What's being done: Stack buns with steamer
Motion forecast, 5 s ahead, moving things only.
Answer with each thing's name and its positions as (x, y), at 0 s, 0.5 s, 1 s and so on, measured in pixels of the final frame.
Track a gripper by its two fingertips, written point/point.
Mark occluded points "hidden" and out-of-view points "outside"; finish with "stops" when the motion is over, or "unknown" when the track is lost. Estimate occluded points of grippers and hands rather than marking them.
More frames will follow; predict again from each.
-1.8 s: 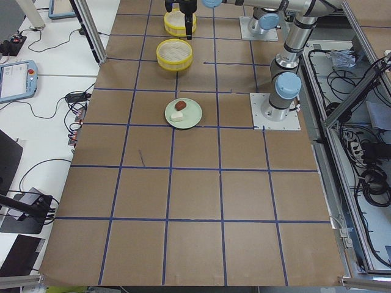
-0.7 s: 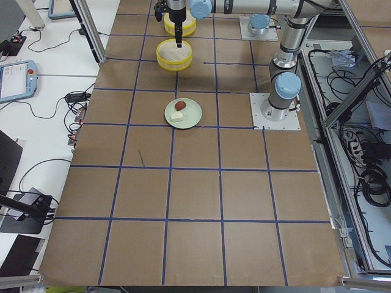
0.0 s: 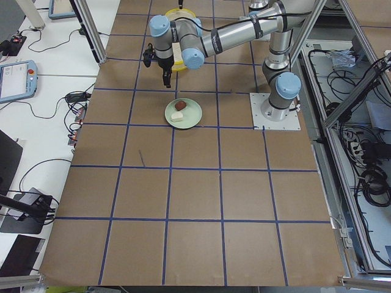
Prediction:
white bun: (177, 117) (177, 117) (177, 117) (177, 117) (175, 116) (173, 92) (171, 65) (171, 55) (174, 52) stops
yellow steamer tier: (180, 23) (180, 23) (180, 23) (180, 23) (180, 23) (180, 23) (180, 23) (182, 18) (183, 11) (184, 8) (184, 7)
left gripper: (168, 87)/(168, 81) (170, 103)/(170, 97) (173, 118)/(173, 111) (177, 120)/(177, 114) (175, 117)/(176, 113) (173, 93)/(173, 89) (170, 66)/(171, 63) (171, 56)/(171, 52) (173, 53)/(173, 49) stops

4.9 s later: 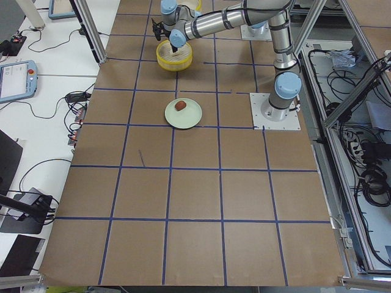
yellow steamer tier: (185, 5) (180, 16) (175, 26) (175, 34) (174, 42) (173, 45) stops
left gripper: (175, 53)/(175, 47) (171, 57)/(171, 51) (168, 62)/(168, 56) (169, 68)/(169, 62) (170, 74)/(170, 68) (171, 77)/(171, 71) (171, 78)/(171, 71) (171, 76)/(171, 70) (171, 73)/(171, 67) (170, 82)/(170, 76) (170, 93)/(170, 87)
right gripper: outside outside (177, 16)/(177, 14) (176, 24)/(176, 21) (176, 31)/(176, 28) (175, 34)/(175, 32) (175, 35)/(175, 32) (176, 30)/(176, 26) (176, 23)/(176, 19) outside outside

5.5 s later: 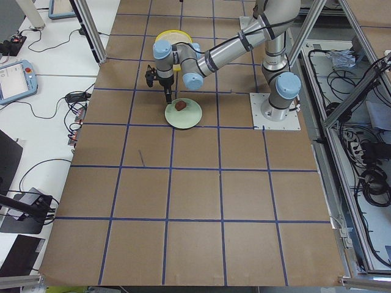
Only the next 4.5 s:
brown bun: (180, 106) (180, 106) (180, 106) (176, 85) (171, 59) (168, 38) (167, 43) (167, 47) stops
left gripper: (169, 104)/(169, 98) (174, 106)/(174, 100) (178, 108)/(178, 103) (175, 87)/(175, 83) (171, 61)/(171, 57) (168, 39)/(168, 35) (168, 41)/(168, 37) (169, 43)/(169, 38) (174, 47)/(174, 42) (179, 51)/(179, 45)

